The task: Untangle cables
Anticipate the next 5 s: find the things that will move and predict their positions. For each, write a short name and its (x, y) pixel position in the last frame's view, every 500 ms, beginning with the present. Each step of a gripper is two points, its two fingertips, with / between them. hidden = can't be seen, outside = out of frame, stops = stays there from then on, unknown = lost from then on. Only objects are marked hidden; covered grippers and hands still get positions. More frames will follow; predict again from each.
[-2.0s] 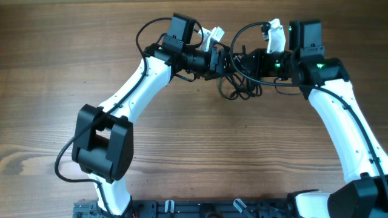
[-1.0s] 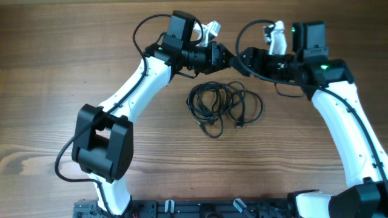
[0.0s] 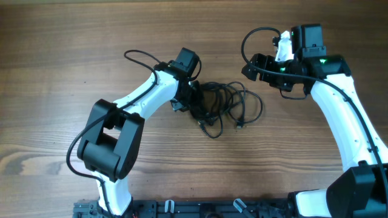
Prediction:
tangled black cables: (222, 107) (222, 108) (229, 88) (212, 68) (229, 57) (218, 70) (203, 61) (206, 67) (215, 62) (244, 48) (254, 48)
robot's left gripper: (194, 106)/(200, 104) (193, 109)/(203, 105) (213, 72)/(213, 72) (216, 52)/(216, 52) (229, 32)/(229, 32) (229, 18)/(229, 18) (219, 11)/(219, 11) (219, 13)/(219, 13) (220, 25)/(220, 25) (159, 101)/(163, 98) (204, 69)/(228, 77)
robot's right gripper: (243, 71)/(266, 79) (243, 71)/(266, 79) (235, 74)/(255, 78) (233, 70)/(245, 73) (240, 50)/(252, 54) (240, 64)/(244, 66) (233, 69)/(246, 65) (230, 73)/(242, 64) (236, 65)/(236, 65) (275, 40)/(276, 41) (276, 47)/(276, 48)

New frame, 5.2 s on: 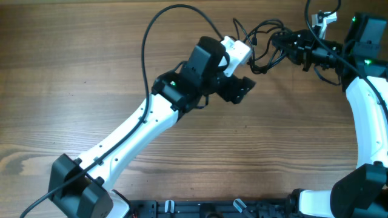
tangled black cables: (258, 48) (259, 50) (262, 53) (251, 74) (234, 85) (226, 81) (233, 74) (223, 75) (212, 78) (206, 75) (199, 71)
robot's left gripper: (233, 68)/(253, 84) (263, 68)/(272, 78) (271, 58)/(280, 69) (265, 76)/(266, 76) (239, 59)/(240, 59) (234, 48)/(234, 47) (227, 43)/(227, 43) (205, 42)/(205, 41) (203, 36)/(203, 36) stops
robot's right gripper: (273, 40)/(273, 41) (271, 40)/(270, 41) (271, 38)/(271, 39) (268, 52)/(269, 53) (270, 44)/(280, 50) (233, 65)/(243, 69) (255, 62)/(258, 64) (241, 61)/(255, 57) (225, 74)/(244, 64) (208, 69)/(225, 63) (209, 61)/(209, 61)

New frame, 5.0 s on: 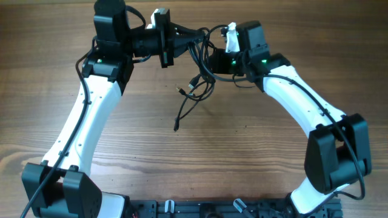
tangled black cables: (199, 71) (223, 74) (246, 77) (257, 84) (250, 97) (241, 119) (231, 130) (229, 128) (230, 128) (233, 119) (235, 104)
robot's left gripper: (203, 37)/(203, 36) (184, 83)/(186, 82) (184, 85)/(197, 83) (224, 75)/(239, 72) (235, 99)/(235, 99) (223, 122)/(223, 122) (194, 119)/(212, 118) (172, 104)/(190, 100) (187, 114)/(196, 110) (210, 78)/(210, 78) (220, 65)/(220, 65)
robot's right gripper: (209, 61)/(209, 61) (287, 53)/(287, 53) (285, 60)/(285, 60) (277, 66)/(277, 66) (297, 27)/(297, 27) (266, 23)/(270, 25) (278, 40)/(296, 47) (279, 45)/(300, 51) (258, 55)/(279, 58) (258, 57)/(279, 61) (247, 50)/(262, 49)

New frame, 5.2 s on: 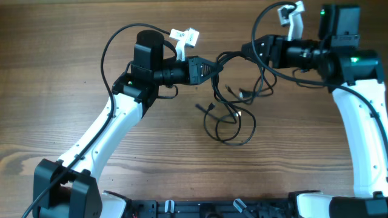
tangled black cables: (236, 98) (233, 102) (235, 93) (236, 90) (234, 91) (234, 91) (230, 83) (212, 92) (222, 84) (213, 70) (206, 74)
robot's left gripper: (220, 67)/(220, 67) (217, 64)/(218, 64) (215, 61)/(218, 60) (212, 59)/(221, 58) (212, 56)/(219, 54) (216, 57)/(216, 57) (204, 82)/(204, 82) (174, 103)/(174, 103) (209, 61)/(209, 61) (198, 21)/(198, 21) (195, 29)/(195, 29)
robot's right gripper: (242, 49)/(254, 49) (216, 56)/(222, 58) (215, 53)/(216, 53) (225, 57)/(225, 57) (219, 62)/(219, 62) (217, 63)/(217, 63) (241, 51)/(241, 52) (367, 26)/(367, 26) (309, 32)/(314, 35) (251, 50)/(262, 46) (227, 64)/(237, 56)

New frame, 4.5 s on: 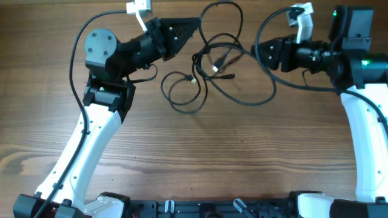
tangled black cables: (213, 70) (206, 74) (255, 73) (259, 91) (258, 91) (257, 91) (244, 87) (227, 82) (211, 77) (204, 73) (208, 75)
robot's left gripper: (198, 21)/(198, 21) (195, 29)/(195, 29) (149, 84)/(149, 84) (145, 79)/(148, 76) (165, 80)/(171, 77) (228, 85)/(244, 84) (265, 104)/(280, 113) (246, 52)/(246, 52) (195, 43)/(195, 43) (183, 17)/(183, 17) (160, 62)/(160, 62)
robot's right gripper: (251, 50)/(262, 46) (227, 64)/(237, 56) (315, 12)/(315, 12) outside (279, 33)/(280, 33) (277, 35)/(300, 51) (277, 38)/(301, 54) (277, 39)/(301, 54) (250, 40)/(265, 40) (211, 70)/(216, 64) (239, 67)/(239, 67)

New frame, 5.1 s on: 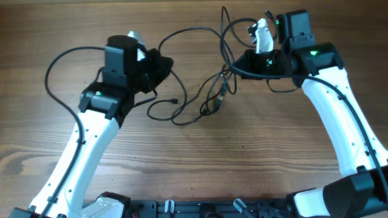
tangled black cables: (209, 76) (209, 78) (207, 81) (207, 83) (208, 84) (208, 83) (210, 83) (215, 87) (217, 92) (217, 97) (223, 91)
robot's left gripper: (171, 61)/(171, 61) (180, 56)/(180, 56) (182, 59)/(182, 59) (181, 43)/(181, 42) (182, 44)/(183, 44) (186, 44)/(186, 44) (191, 33)/(191, 33) (191, 43)/(191, 43) (194, 48)/(194, 48) (206, 65)/(206, 65) (198, 52)/(198, 52)
robot's right gripper: (232, 69)/(232, 69) (251, 83)/(251, 83) (246, 90)/(246, 90) (220, 67)/(220, 67) (252, 90)/(255, 89) (231, 85)/(243, 83) (226, 75)/(227, 75) (257, 92)/(257, 92) (255, 112)/(255, 112) (276, 129)/(276, 129) (304, 74)/(304, 74)

